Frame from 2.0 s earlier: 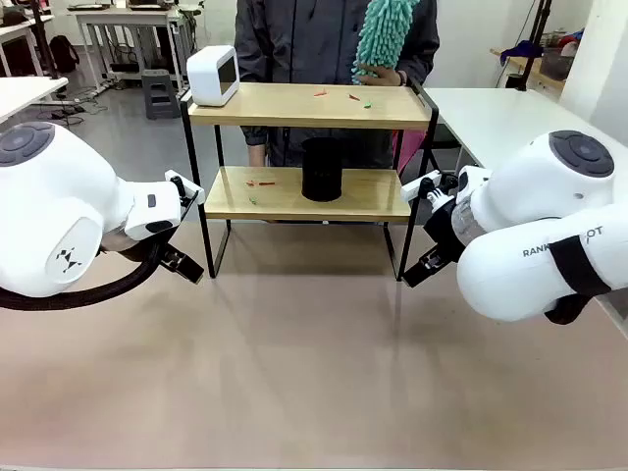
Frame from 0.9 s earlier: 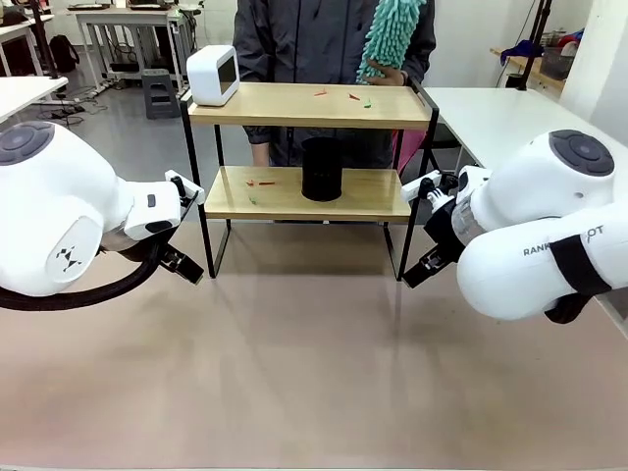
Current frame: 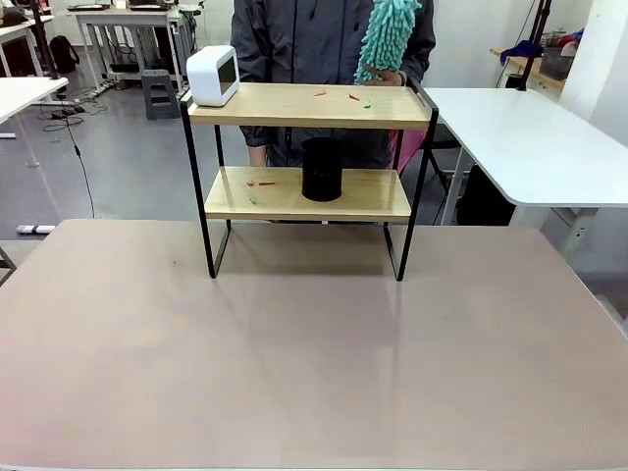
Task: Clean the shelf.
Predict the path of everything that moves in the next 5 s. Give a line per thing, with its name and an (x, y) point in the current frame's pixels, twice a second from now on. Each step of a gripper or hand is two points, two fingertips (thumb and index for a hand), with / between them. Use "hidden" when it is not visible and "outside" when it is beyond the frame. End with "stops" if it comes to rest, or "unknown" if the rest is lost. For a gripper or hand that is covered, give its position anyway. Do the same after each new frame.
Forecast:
teal microfiber duster: (391, 20) (446, 39) (499, 128) (500, 131) (499, 131) (498, 132) (497, 133) (495, 135) (512, 127) (570, 135) (595, 169)
hand on the left: (266, 188)/(261, 204) (264, 203)/(262, 222) (269, 204)/(269, 222) (269, 204)/(269, 222) (270, 204)/(273, 222) (271, 204)/(274, 223) (272, 204)/(275, 223) (273, 204)/(276, 223) (276, 204)/(278, 223) (265, 204)/(268, 222) (252, 203)/(253, 219)
hand on the right: (380, 64)/(363, 66) (422, 80)/(409, 80) (465, 104)/(448, 120) (467, 106)/(449, 122) (466, 107)/(449, 123) (465, 108)/(448, 124) (464, 110)/(449, 125) (464, 113)/(449, 128) (436, 167)/(433, 184) (401, 203)/(402, 221) outside
robot's right gripper: outside outside outside outside (514, 160)/(502, 109) (513, 161)/(504, 108) (504, 155)/(498, 117) (498, 147)/(496, 135) (503, 142)/(502, 135) outside outside

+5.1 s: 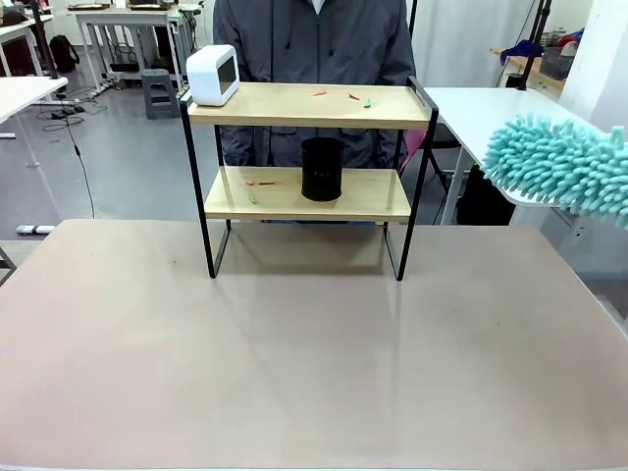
teal microfiber duster: (594, 177) (597, 163) (597, 163) (590, 183) (584, 204) (515, 200) (446, 196) (394, 193) (368, 191) (341, 189) (292, 198)
black cylindrical cup: (322, 170) (322, 170) (323, 170) (332, 91) (341, 12) (350, 11) (359, 9) (368, 8) (377, 7) (387, 6) (386, 5)
small red clothespin: (266, 184) (266, 184) (266, 184) (266, 184) (266, 184) (266, 184) (266, 184) (266, 184) (266, 184) (266, 184) (252, 184)
hand on the left: (250, 203)/(250, 218) (249, 204)/(251, 222) (253, 204)/(257, 222) outside outside outside outside (274, 206)/(277, 222) (282, 205)/(284, 222) (289, 205)/(290, 223) (289, 205)/(290, 223)
hand on the right: outside (334, 140)/(339, 166) (313, 150)/(337, 181) (322, 79)/(343, 93) (332, 8)/(349, 6) (341, 7)/(359, 4) (350, 6)/(368, 2) (359, 4)/(377, 1) (368, 3)/(385, 2) (378, 2)/(394, 2) (378, 2)/(392, 2)
robot's right gripper: outside outside outside outside outside (486, 246)/(480, 247) (475, 226)/(469, 227) (423, 232)/(417, 232) (401, 236)/(395, 235) (358, 224)/(351, 223) (305, 229)/(298, 229)

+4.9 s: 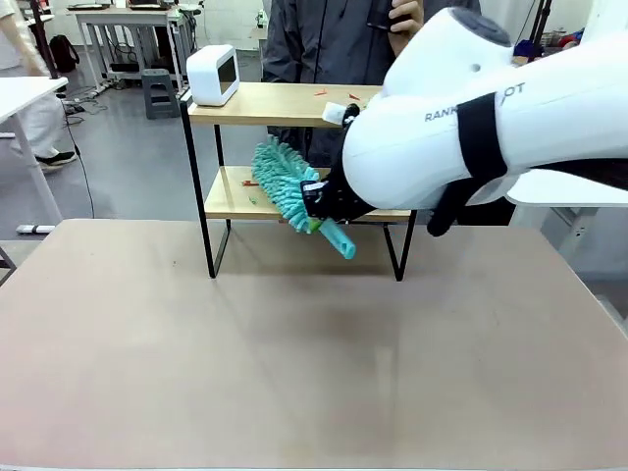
teal microfiber duster: (297, 195) (269, 208) (314, 195) (344, 194) (397, 208) (576, 201) (618, 186) (603, 198) (603, 193) (603, 167) (603, 140)
black cylindrical cup: (386, 5) (386, 6) (387, 5) (388, 5) (390, 4) (389, 4) (381, 22) (357, 106) (365, 160) stops
white digital clock: (213, 76) (213, 76) (213, 76) (213, 76) (213, 76) (213, 76) (213, 76) (213, 76) (219, 69) (250, 35) (281, 1)
small orange clothespin: (247, 183) hidden hidden (245, 290) stops
small red clothespin: (252, 184) hidden (205, 272) stops
small green clothespin: (253, 201) hidden (216, 289) stops
hand on the left: (289, 205)/(290, 223) (289, 205)/(290, 223) (289, 205)/(292, 223) (289, 205)/(293, 223) outside (289, 205)/(293, 223) (289, 205)/(291, 223) (286, 205)/(286, 223) (277, 185)/(269, 202) (273, 94)/(280, 101) (269, 3)/(290, 0)
hand on the right: (378, 2)/(392, 2) (378, 2)/(392, 2) (378, 2)/(393, 2) (379, 2)/(394, 2) (381, 1)/(396, 1) (380, 1)/(396, 1) (373, 18)/(389, 20) (349, 94)/(371, 104) (347, 147)/(389, 154) (371, 168)/(393, 179) (394, 188)/(397, 204)
robot's right gripper: (313, 229)/(307, 228) (291, 241)/(285, 241) (355, 227)/(350, 227) (384, 236)/(379, 235) (443, 259)/(440, 258) outside outside outside outside outside outside

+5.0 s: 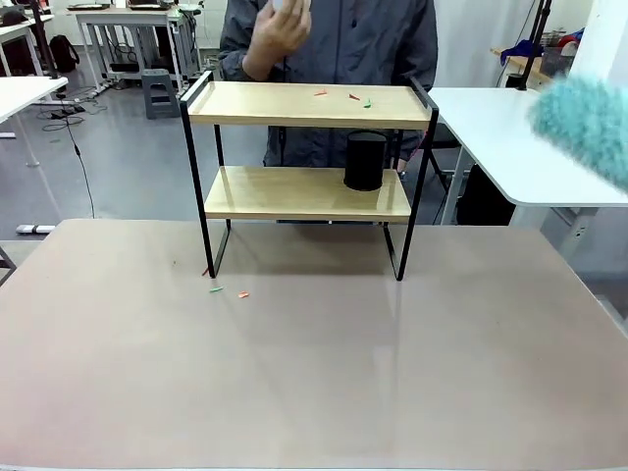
teal microfiber duster: (603, 140) (507, 91) (466, 72) (423, 75) (406, 87) (367, 104) (374, 121) (465, 116) (584, 155) (596, 204) (592, 194)
white digital clock: (281, 1) (283, 4) (285, 8) (285, 4) (301, 3) (316, 3) (315, 2) (312, 2) (302, 1) (293, 0) hidden
small pink clothespin: (320, 93) (320, 93) (320, 93) (320, 93) (310, 95) (260, 141) (212, 297) stops
small red clothespin: (354, 97) (354, 97) (354, 97) (354, 97) (343, 99) (285, 148) (231, 305) stops
small green clothespin: (368, 104) (368, 104) (368, 104) (368, 104) (357, 109) (315, 160) (320, 293) stops
hand on the left: (269, 3)/(290, 0) (272, 6)/(296, 0) (273, 10)/(299, 0) (274, 4)/(299, 0) (289, 0)/(316, 0) (303, 0)/(331, 0) (304, 0)/(330, 0) (302, 0)/(328, 0) (291, 0)/(316, 0) (266, 0)/(290, 0) (241, 26)/(241, 8)
hand on the right: (394, 188)/(397, 204) (387, 199)/(384, 217) (384, 203)/(380, 223) (384, 203)/(380, 221) (386, 199)/(385, 216) (395, 190)/(397, 207) outside (398, 191)/(401, 209) (397, 193)/(400, 211) (397, 195)/(399, 214) (397, 196)/(398, 216)
robot's right gripper: outside (512, 110)/(505, 107) (504, 107)/(497, 105) (449, 111)/(442, 111) (437, 118)/(430, 117) (398, 137)/(393, 135) (478, 153)/(482, 148) (542, 133)/(547, 126) outside outside outside

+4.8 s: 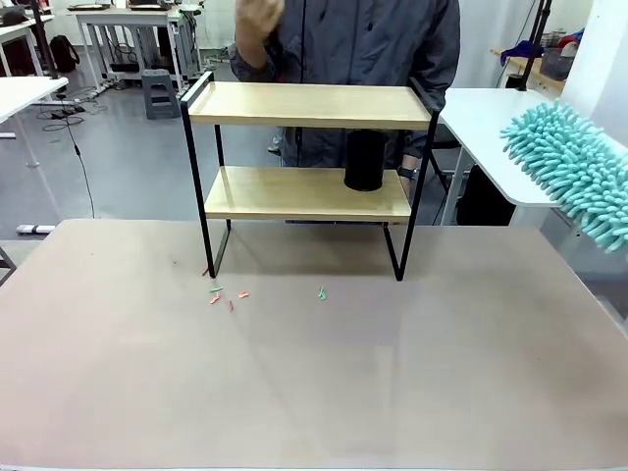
teal microfiber duster: (592, 193) (592, 194) (598, 191) (567, 228) (537, 265) (496, 273) (446, 261) (407, 246) (407, 222) stops
hand on the left: (240, 0)/(265, 0) (241, 65)/(206, 20) (238, 64)/(204, 41) (252, 117)/(230, 110) (266, 169)/(256, 179) outside outside outside outside outside outside
robot's left gripper: outside outside outside outside/(12, 32) (131, 139)/(197, 158) (176, 150)/(230, 166) (286, 187)/(319, 199) (303, 236)/(335, 241) (307, 240)/(333, 247) (314, 249)/(331, 254) (323, 257)/(329, 258)
robot's right gripper: outside outside outside outside outside outside (523, 252)/(528, 249) (513, 233)/(518, 230) (505, 222)/(510, 219) stops

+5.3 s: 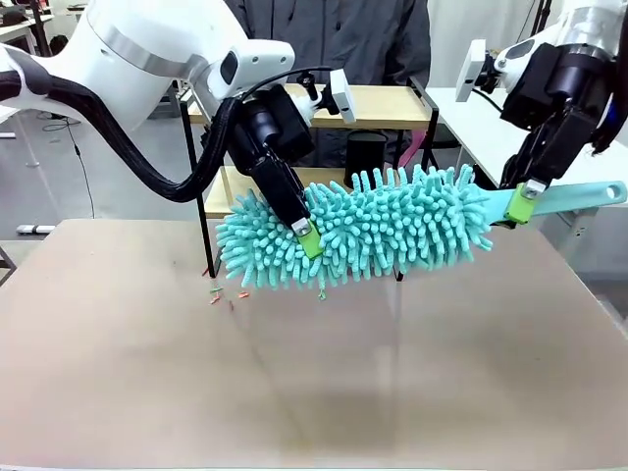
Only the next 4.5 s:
teal microfiber duster: (412, 222) (416, 218) (402, 195) (383, 169) (154, 59) (64, 135) (83, 151) (102, 168) (120, 166) (136, 159)
hand on the left: outside outside outside outside (258, 204)/(258, 222) (256, 204)/(257, 222) (211, 171)/(203, 183) (165, 138)/(148, 143) (166, 132)/(150, 136) (178, 133)/(166, 138)
robot's left gripper: (324, 259)/(328, 260) (321, 258)/(325, 259) (314, 252)/(318, 253) (296, 213)/(300, 215) (82, 91)/(90, 97) (65, 155)/(68, 164) (113, 179)/(115, 189) (108, 181)/(110, 190) (101, 165)/(109, 209) (99, 182)/(106, 227)
robot's right gripper: (499, 226)/(525, 210) (503, 176)/(526, 153) (556, 253)/(576, 218) (561, 239)/(582, 205) stops

